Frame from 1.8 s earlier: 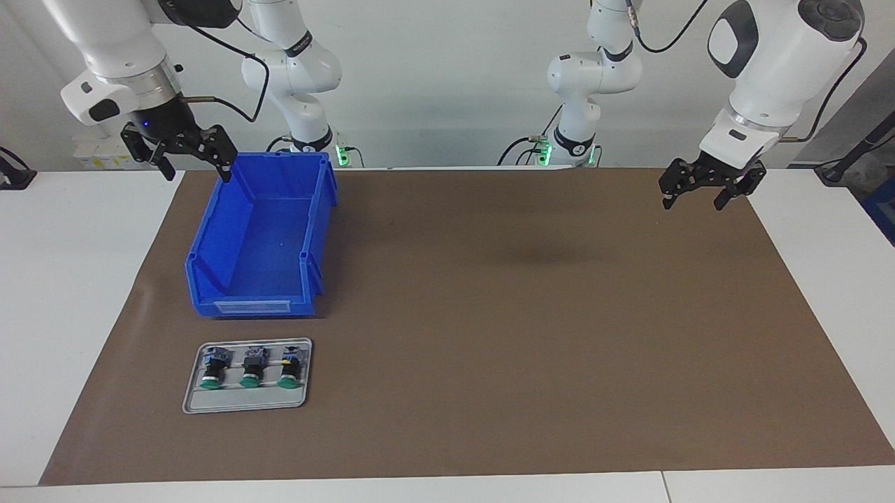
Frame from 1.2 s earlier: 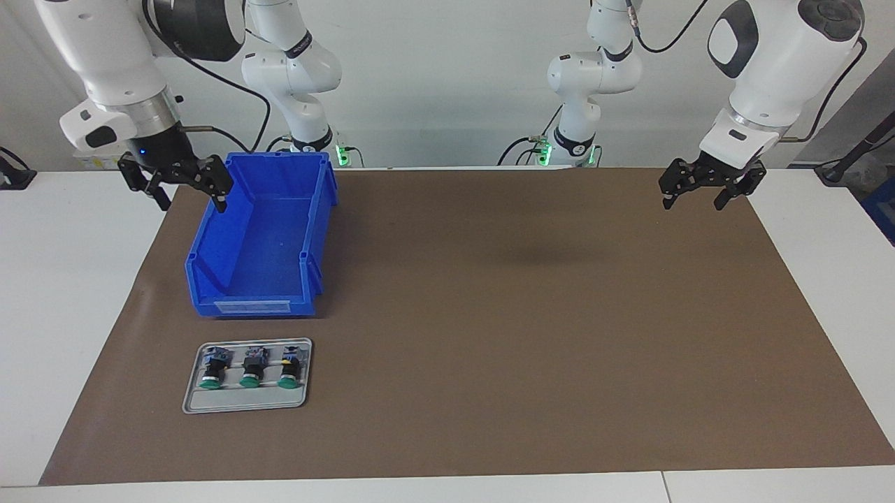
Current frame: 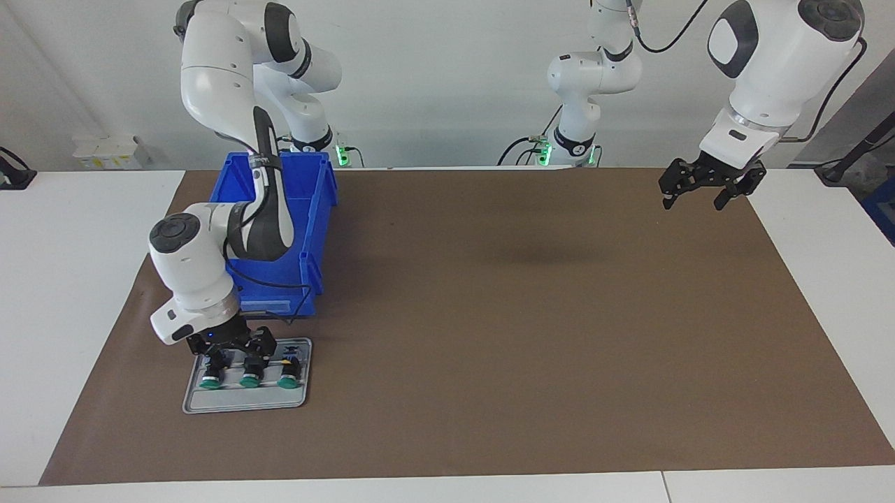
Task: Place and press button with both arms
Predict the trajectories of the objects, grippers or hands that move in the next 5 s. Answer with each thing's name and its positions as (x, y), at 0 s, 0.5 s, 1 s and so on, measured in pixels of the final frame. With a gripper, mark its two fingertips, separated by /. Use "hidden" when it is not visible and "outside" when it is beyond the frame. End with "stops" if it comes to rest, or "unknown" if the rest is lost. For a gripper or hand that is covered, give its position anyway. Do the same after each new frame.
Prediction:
green push button: (253, 367) (253, 367) (252, 368) (242, 368) (318, 338) (394, 307) (462, 281) (484, 282) (506, 282) stops
robot's left gripper: (670, 204)/(718, 204) (670, 204)/(718, 204) (670, 204)/(718, 204) (670, 204)/(718, 204) (670, 204)/(718, 204) (670, 204)/(718, 204) (670, 204)/(718, 204) (665, 204)/(713, 205) (667, 205)/(715, 205) (654, 202)/(703, 212) (611, 212)/(653, 237)
robot's right gripper: (220, 363)/(263, 364) (229, 367)/(267, 368) (240, 364)/(266, 364) (230, 363)/(249, 364) (235, 335)/(251, 343) (372, 299)/(380, 313) (477, 277)/(482, 291) (516, 279)/(520, 291) (513, 278)/(517, 290) (510, 271)/(519, 294) (479, 272)/(496, 299)

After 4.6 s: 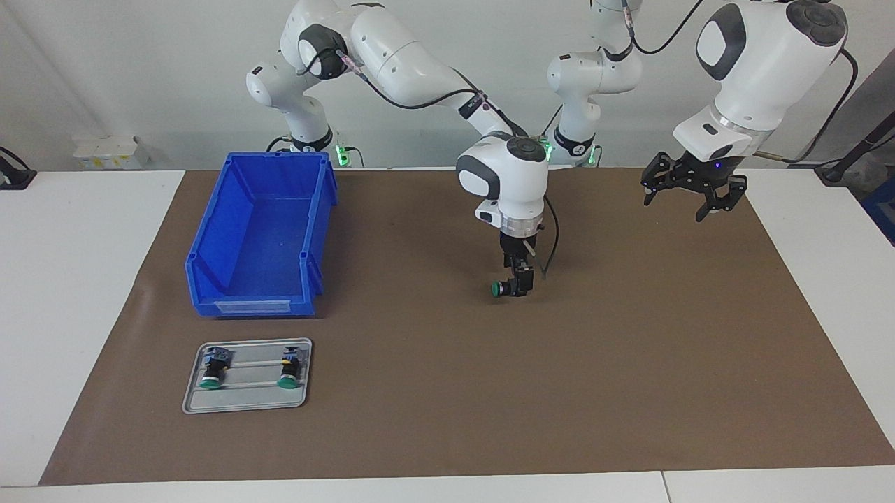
robot's left gripper: (650, 202)/(698, 217) (602, 213)/(640, 241) (543, 240)/(566, 271) (509, 250)/(526, 280) (493, 266)/(509, 296) (492, 272)/(509, 301) (493, 273)/(508, 301) (492, 276)/(503, 297) (497, 288)/(499, 292) (504, 297)/(506, 301) (516, 302)/(519, 306)
robot's right gripper: (508, 269)/(519, 296) (458, 270)/(477, 298) (342, 263)/(370, 288) (233, 240)/(270, 261) (180, 217)/(225, 229) (166, 180)/(219, 187) (186, 185)/(237, 190) (185, 185)/(237, 189) (175, 181)/(227, 185) (177, 187)/(229, 190) (181, 180)/(233, 182)

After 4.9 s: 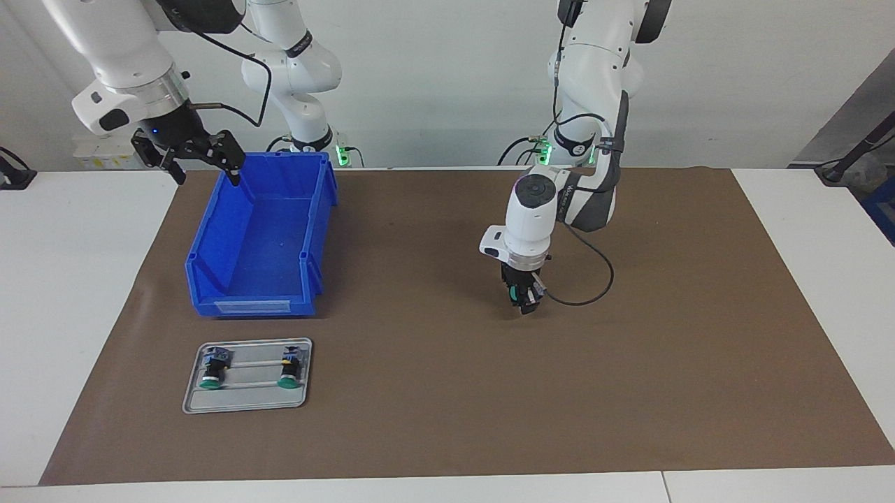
green push button: (522, 293) (521, 297) (519, 299) (513, 298) (512, 294) (514, 286) (519, 278) (516, 274) (509, 273) stops
robot's left gripper: (515, 301)/(517, 305) (510, 302)/(513, 307) (504, 304)/(507, 309) (498, 303)/(500, 307) (497, 300)/(499, 303) (497, 288)/(498, 291) (502, 278)/(503, 282) (499, 272)/(501, 279) (494, 265)/(499, 285) (496, 257)/(504, 290) (487, 246)/(497, 280)

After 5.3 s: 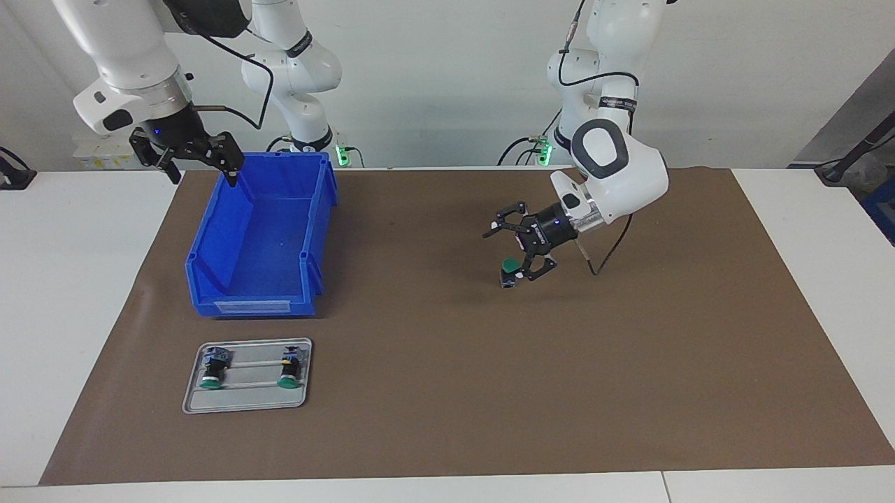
robot's left gripper: (486, 239)/(505, 276) (497, 250)/(525, 280) (496, 245)/(529, 263) (515, 252)/(520, 253) (520, 258)/(520, 258) (513, 265)/(513, 265) (512, 267)/(512, 267) (519, 263)/(519, 263) (627, 248)/(627, 248) (683, 208)/(700, 208) (666, 206)/(716, 206)

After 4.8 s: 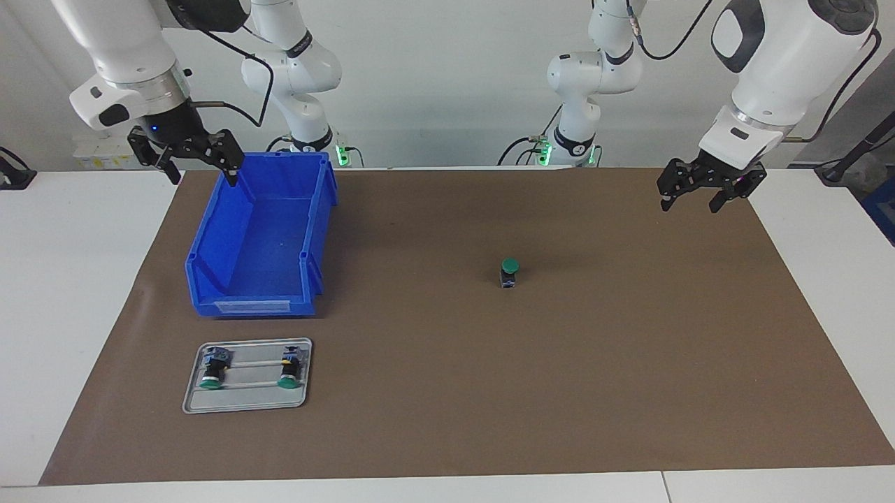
green push button: (509, 272) (509, 272) (509, 272) (509, 272) (509, 272) (509, 272) (509, 272) (509, 272) (509, 272) (510, 271) (473, 271)
robot's right gripper: (179, 180)/(232, 182) (180, 183)/(233, 185) (180, 183)/(233, 185) (199, 183)/(251, 186) (339, 213)/(385, 219) (450, 252)/(491, 257) (486, 270)/(524, 273) (493, 276)/(531, 277) (496, 277)/(523, 279) (504, 280)/(517, 280) (462, 278)/(477, 279)

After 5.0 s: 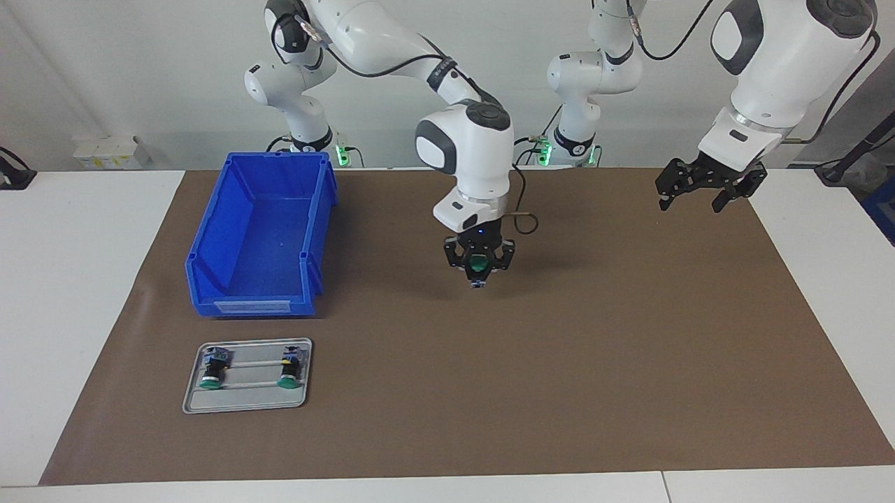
green push button: (478, 271) (346, 264) (256, 253) (260, 258) (266, 271) stops
robot's right gripper: (466, 279)/(481, 279) (328, 272)/(345, 273) (242, 257)/(258, 256) (254, 263)/(268, 263) (259, 278)/(273, 277) (258, 280)/(277, 279) (236, 276)/(277, 274) (194, 238)/(242, 236) (155, 174)/(210, 175) (167, 186)/(222, 189) (171, 187)/(226, 189)

